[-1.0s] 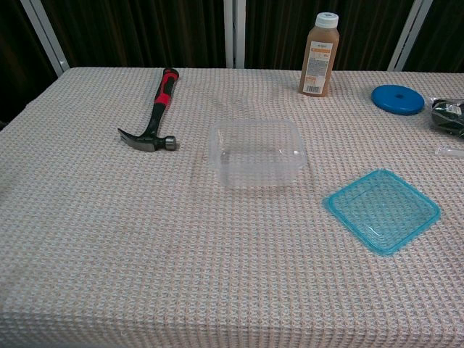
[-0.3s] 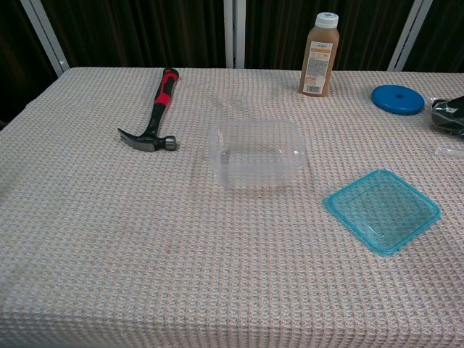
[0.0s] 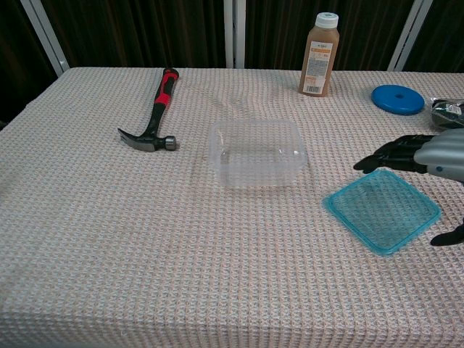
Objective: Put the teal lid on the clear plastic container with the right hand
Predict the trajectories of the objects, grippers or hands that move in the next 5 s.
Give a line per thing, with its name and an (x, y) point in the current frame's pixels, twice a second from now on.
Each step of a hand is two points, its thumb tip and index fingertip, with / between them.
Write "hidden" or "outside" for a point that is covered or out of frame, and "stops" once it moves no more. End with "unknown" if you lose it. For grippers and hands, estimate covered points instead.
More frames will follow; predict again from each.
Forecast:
teal plastic lid: (383, 212) (383, 212) (384, 201) (338, 244) (302, 201) (308, 143) (284, 116) (259, 117) (256, 121) (263, 124) (261, 130)
clear plastic container: (257, 152) (257, 152) (257, 152) (257, 152) (260, 141) stops
five-fingered robot hand: (431, 243)/(364, 172) (400, 249)/(336, 183) (400, 239)/(339, 180) (365, 286)/(292, 225) (320, 239)/(264, 188) (330, 184)/(268, 131) (303, 151)/(244, 109) (273, 148)/(222, 113) (270, 151)/(220, 117) (277, 154)/(227, 121) (275, 158)/(225, 125)

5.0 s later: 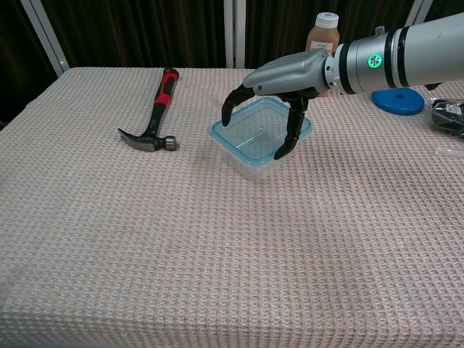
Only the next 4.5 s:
five-fingered robot hand: (275, 158)/(225, 125) (273, 159)/(223, 127) (285, 154)/(218, 105) (303, 146)/(254, 103) (309, 148)/(268, 107) (320, 155)/(277, 113) (336, 163)/(290, 119) (328, 169)/(282, 124) (301, 168)/(250, 122) (276, 181)/(225, 134)

